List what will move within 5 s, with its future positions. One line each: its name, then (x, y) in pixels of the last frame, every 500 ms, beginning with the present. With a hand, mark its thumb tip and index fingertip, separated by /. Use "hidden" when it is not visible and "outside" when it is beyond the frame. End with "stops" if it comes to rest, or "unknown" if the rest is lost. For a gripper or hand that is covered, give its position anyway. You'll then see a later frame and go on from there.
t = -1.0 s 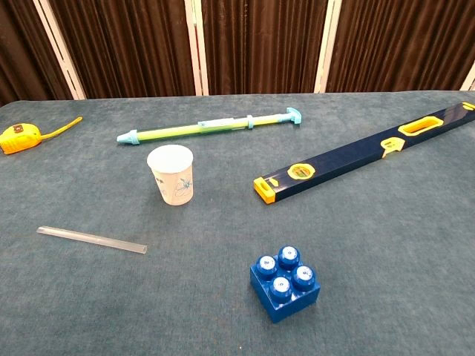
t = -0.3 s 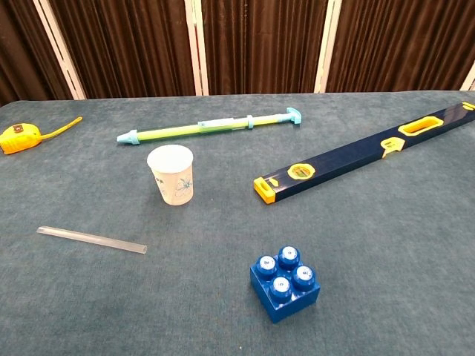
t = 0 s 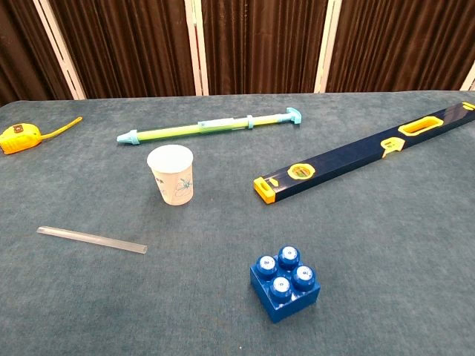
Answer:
clear plastic straw: (92, 240) (92, 240) (92, 240) (92, 240) (92, 240) (93, 237) (105, 182) (166, 113) (206, 102) (199, 116) (196, 136)
left robot hand: outside (0, 208)/(7, 189) (69, 232)/(79, 219) (93, 243)/(102, 231) (101, 248)/(110, 235) (102, 245)/(104, 237) (116, 188)/(115, 180) (176, 113)/(172, 105) (215, 97)/(210, 90) (203, 108)/(202, 101) (171, 128)/(180, 115)

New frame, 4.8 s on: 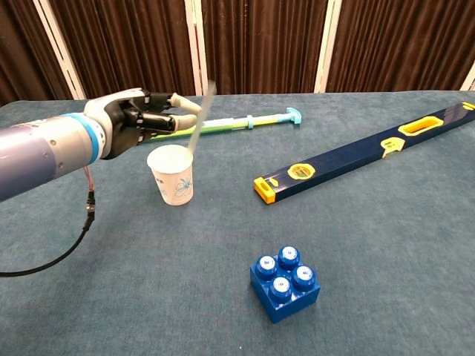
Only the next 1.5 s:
clear plastic straw: (197, 131) (194, 145) (191, 156) (191, 156)
left robot hand: (195, 119)/(200, 111) (135, 142)/(151, 121) (69, 162)/(92, 129) (0, 167)/(13, 128)

